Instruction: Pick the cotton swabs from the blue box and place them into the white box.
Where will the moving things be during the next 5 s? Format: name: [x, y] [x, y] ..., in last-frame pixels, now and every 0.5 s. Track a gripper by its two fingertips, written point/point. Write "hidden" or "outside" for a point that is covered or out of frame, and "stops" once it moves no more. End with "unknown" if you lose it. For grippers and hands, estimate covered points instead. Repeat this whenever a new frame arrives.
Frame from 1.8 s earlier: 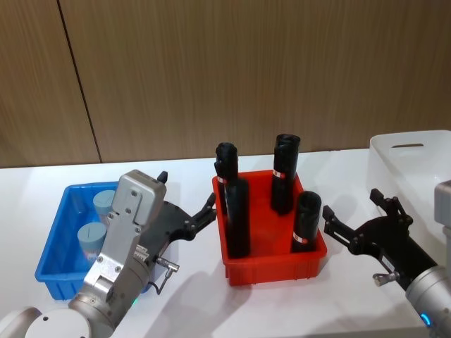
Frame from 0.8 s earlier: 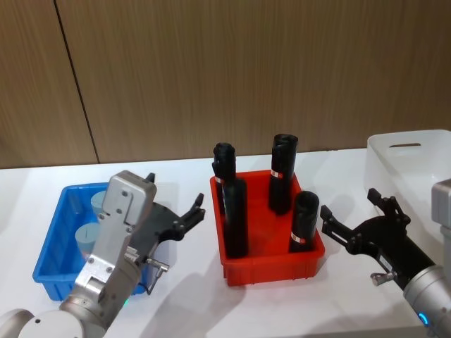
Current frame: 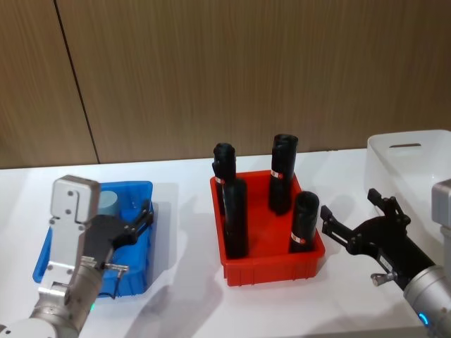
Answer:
cotton swab jar with light blue lid: hidden hidden [93, 244] [93, 244] [93, 244] [95, 239] [96, 233] [102, 225] [124, 206] [146, 188] [179, 192]
robot's left gripper: [98, 198]/[146, 207] [71, 216]/[118, 218] [66, 227]/[111, 227] [65, 234]/[109, 233] [70, 235]/[112, 235] [76, 237]/[114, 236] [81, 236]/[108, 235] [85, 212]/[113, 214] [104, 185]/[132, 190] [135, 174]/[161, 184] [169, 174]/[193, 188]

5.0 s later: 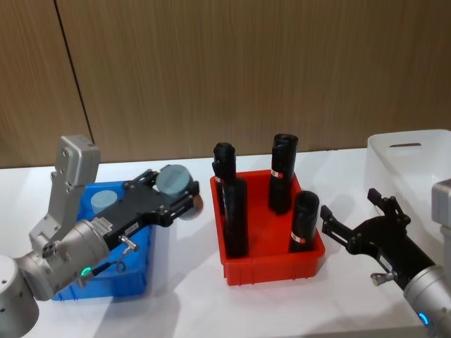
cotton swab jar with light blue lid: [179, 192] [218, 202] [245, 216] [248, 222] stops
robot's left gripper: [169, 174]/[193, 188] [210, 181]/[230, 198] [238, 194]/[255, 212] [243, 200]/[259, 218] stops
robot's right gripper: [324, 208]/[369, 192] [324, 208]/[369, 192] [324, 208]/[369, 192] [324, 208]/[369, 191] [319, 209]/[364, 190] [302, 217]/[340, 192] [281, 235]/[312, 202] [263, 249]/[289, 212] [247, 250]/[272, 212] [236, 249]/[261, 212] [235, 241]/[252, 215]

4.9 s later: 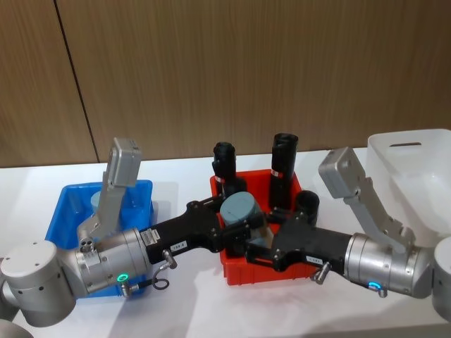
cotton swab jar with light blue lid: [247, 224] [246, 220] [259, 215] [299, 200] [349, 179] [398, 159] [419, 176] [433, 201] hidden hidden hidden
robot's left gripper: [244, 203]/[260, 221] [241, 201]/[262, 224] [239, 199]/[264, 226] [239, 199]/[264, 226] [239, 199]/[264, 226] [239, 199]/[264, 226] [239, 199]/[264, 226] [239, 199]/[264, 226] [238, 199]/[263, 226] [228, 199]/[258, 225] [214, 197]/[249, 222]
robot's right gripper: [235, 241]/[253, 215] [233, 238]/[250, 214] [241, 234]/[258, 211] [277, 220]/[296, 200] [328, 194]/[349, 179] [379, 169]/[403, 159] [424, 162]/[450, 156] [432, 166]/outside [430, 167]/outside [400, 178]/[441, 167] [366, 192]/[407, 178]

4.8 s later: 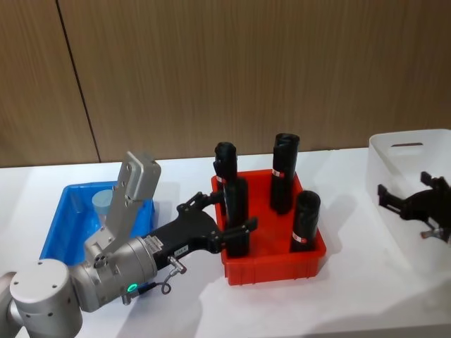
robot's left gripper: [220, 198]/[253, 224] [204, 194]/[241, 219] [187, 189]/[228, 212] [168, 181]/[212, 203] [163, 180]/[209, 201] stops
robot's right gripper: [379, 187]/[420, 174] [348, 199]/[390, 184] [326, 207]/[371, 191] [324, 208]/[369, 192] [324, 208]/[369, 191] [320, 210]/[365, 193] [306, 219]/[346, 199] [294, 219]/[332, 200] [292, 220]/[328, 201] [287, 219]/[321, 201] [287, 212]/[308, 200]

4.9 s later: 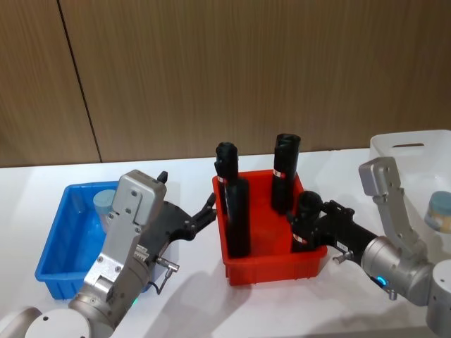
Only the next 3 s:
black roll of trash bags: [304, 226] [304, 220] [319, 184] [341, 149] [388, 129] [414, 136] [439, 142]
robot's right gripper: [286, 214]/[311, 200] [290, 204]/[306, 195] [296, 171]/[310, 163] [330, 125]/[345, 117] [383, 100]/[399, 93] [427, 94]/[444, 89] [433, 111]/outside

